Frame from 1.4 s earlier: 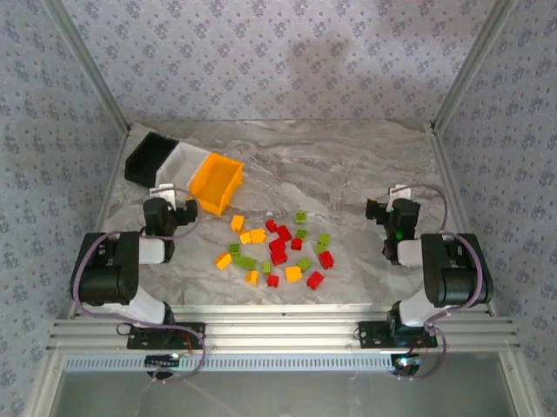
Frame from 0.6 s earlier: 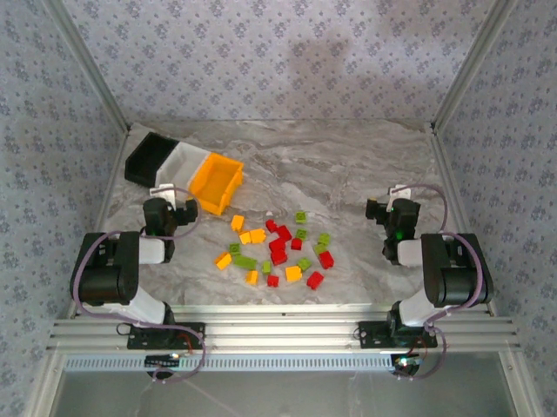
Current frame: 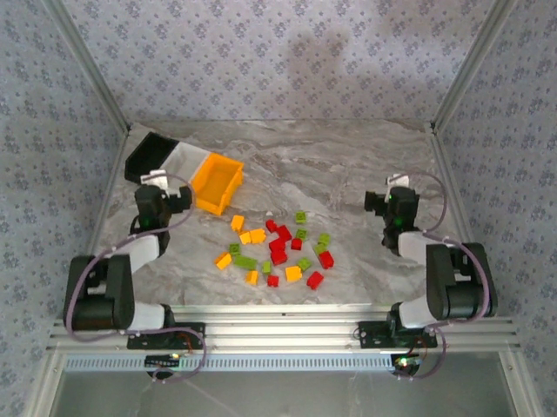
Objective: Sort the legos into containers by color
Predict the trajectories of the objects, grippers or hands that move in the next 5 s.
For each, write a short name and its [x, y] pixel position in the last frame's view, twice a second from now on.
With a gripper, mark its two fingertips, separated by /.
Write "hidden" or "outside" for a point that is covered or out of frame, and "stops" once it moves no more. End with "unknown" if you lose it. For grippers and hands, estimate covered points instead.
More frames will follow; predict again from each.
joined black, white and yellow bins: [184, 172] [184, 172] [184, 172] [184, 172] [184, 172] [190, 180] [236, 178] [272, 179] [277, 187] stops
robot's left gripper: [151, 190]/[182, 186] [131, 195]/[150, 171] [143, 196]/[160, 172] [152, 200]/[170, 177] [159, 200]/[177, 178] [161, 202]/[179, 180] [165, 202]/[184, 181] [174, 203]/[193, 183] [177, 204]/[197, 184] [180, 205]/[200, 186] [188, 206]/[210, 189]
robot's right gripper: [374, 192]/[404, 195] [359, 163]/[385, 174] [335, 168]/[358, 180] [252, 171]/[274, 178] [228, 172]/[246, 180] [240, 179]/[245, 182] [282, 170]/[285, 171] [334, 177]/[336, 177] [331, 184]/[334, 185] [329, 179]/[332, 179] [324, 175]/[343, 178]

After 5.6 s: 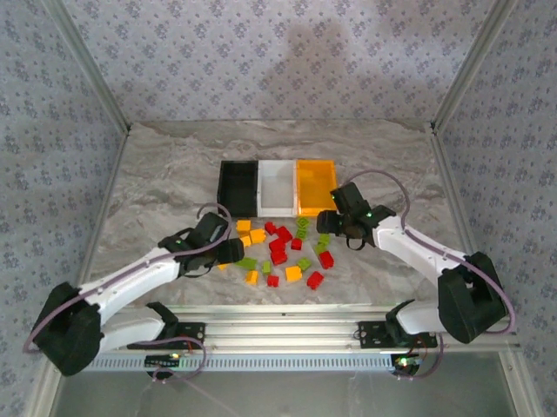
oblong yellow lego brick: [223, 261] hidden hidden hidden hidden [280, 193] [280, 189] [280, 187] [280, 187] [282, 187] [287, 187]
red lego brick: [326, 260] [326, 260] [326, 260] [326, 260] [326, 260] [326, 260] [326, 260] hidden hidden hidden [313, 188]
robot's left gripper: [216, 252]/[237, 249] [213, 259]/[230, 258] [213, 258]/[228, 257] [220, 239]/[235, 238] [267, 180]/[281, 180] [270, 168]/[295, 167] [241, 193]/[272, 193] [200, 231]/[230, 226] [188, 243]/[217, 234] [191, 247]/[220, 239] [198, 252]/[228, 246]
robot's right gripper: [323, 223]/[343, 225] [325, 220]/[345, 223] [327, 219]/[347, 221] [328, 217]/[348, 221] [332, 221]/[352, 226] [334, 224]/[354, 229] [319, 252]/[338, 253] [321, 261]/[330, 261] [317, 201]/[326, 203] [309, 183]/[326, 186] [313, 204]/[332, 207]

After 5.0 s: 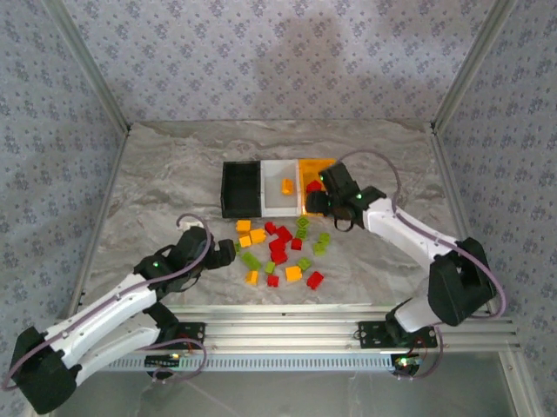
small green lego brick: [319, 248] [319, 248] hidden hidden [236, 194] [236, 188] [236, 188] hidden hidden hidden hidden
robot's left gripper: [198, 252]/[228, 246] [201, 250]/[230, 244] [200, 250]/[229, 242] [195, 252]/[223, 244] [194, 255]/[222, 246] [210, 256]/[236, 252] [243, 267]/[260, 271] [248, 271]/[255, 273] [255, 240]/[259, 241] [279, 181]/[283, 181] [277, 176]/[297, 178]
robot's right gripper: [313, 203]/[332, 206] [312, 246]/[331, 247] [316, 249]/[325, 249] [265, 207]/[273, 206] [230, 189]/[243, 188] [244, 187]/[261, 187] [290, 212]/[308, 212] [301, 208]/[319, 209] [308, 212]/[326, 215] [316, 225]/[334, 228] [318, 235]/[336, 239]

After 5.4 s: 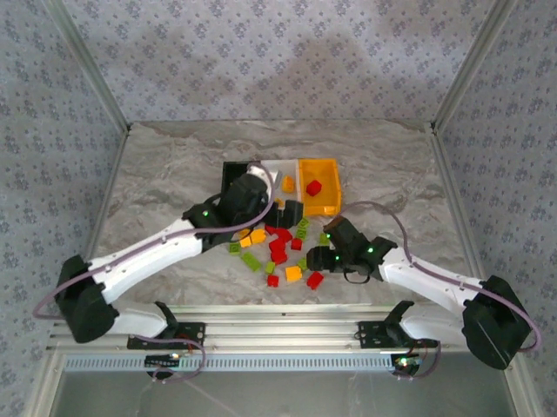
red lego brick: [315, 280] hidden hidden hidden hidden hidden hidden [312, 182] stops
long green lego brick: [251, 261] [251, 261] [251, 261] [251, 261] [251, 261] [252, 264] [254, 269] [257, 275] stops
robot's left gripper: [269, 199]/[299, 206] [233, 230]/[262, 232] [226, 238]/[256, 238] [217, 239]/[247, 238] [211, 243]/[240, 240] [207, 244]/[236, 240] [219, 248]/[243, 247] [229, 248]/[245, 248] [229, 247]/[238, 247] [231, 193]/[239, 191] [235, 176]/[250, 173]
robot's right gripper: [311, 261]/[330, 262] [308, 283]/[328, 279] [313, 280]/[327, 277] [312, 238]/[326, 237] [313, 179]/[326, 183] [307, 170]/[324, 176] [313, 196]/[331, 201] [320, 203]/[338, 208] [323, 204]/[341, 210] [325, 209]/[343, 216] [324, 218]/[343, 224]

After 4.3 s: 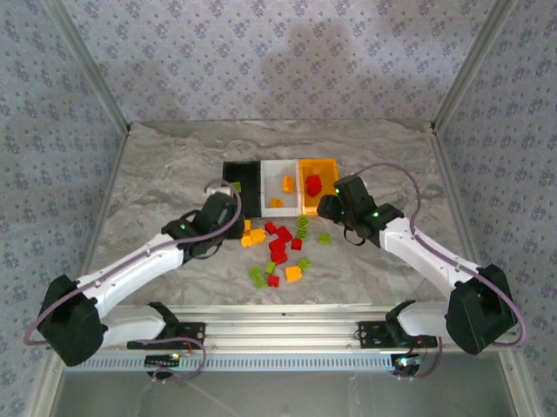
small green lego brick: [325, 238] [325, 238] [325, 238] [325, 238] hidden hidden [238, 193] [238, 199] stops
long green lego brick: [258, 277] [258, 277] [258, 277] [258, 277] [258, 277] [258, 277] [258, 277] [258, 277] hidden [255, 276] [246, 272]
robot's left gripper: [229, 221]/[238, 220] [238, 180]/[246, 178] [234, 176]/[256, 171] [226, 214]/[255, 210] [201, 247]/[228, 238] [198, 249]/[225, 240] [196, 253]/[224, 244] [202, 256]/[229, 249] [241, 271]/[266, 275] [238, 273]/[256, 276] [215, 264]/[239, 264]
robot's right gripper: [324, 206]/[342, 212] [325, 215]/[343, 221] [321, 223]/[339, 229] [317, 235]/[335, 239] [323, 237]/[334, 239] [285, 208]/[293, 208] [238, 187]/[248, 187] [242, 188]/[259, 187] [283, 210]/[301, 210] [293, 207]/[311, 208] [297, 204]/[315, 206]

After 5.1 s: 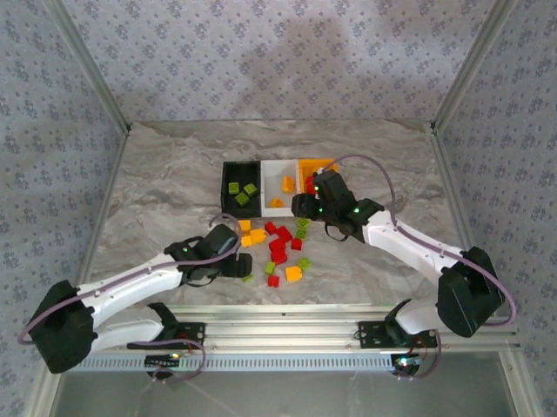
long green lego brick: [244, 271] [243, 271] [241, 273] [235, 269] [234, 242] hidden [245, 183] stops
robot's left gripper: [218, 262]/[245, 263] [230, 269]/[253, 267] [230, 270]/[245, 269] [233, 269]/[243, 270] [229, 218]/[239, 217] [233, 175]/[246, 174] [232, 167]/[263, 163] [235, 223]/[264, 224] [220, 239]/[247, 237] [212, 242]/[239, 238] [202, 251]/[231, 245]
robot's right gripper: [297, 204]/[315, 205] [301, 201]/[319, 203] [305, 204]/[323, 206] [307, 201]/[325, 204] [310, 199]/[328, 203] [314, 201]/[332, 205] [311, 217]/[330, 220] [296, 233]/[315, 236] [296, 232]/[314, 236] [313, 237]/[321, 239] [270, 206]/[279, 206]

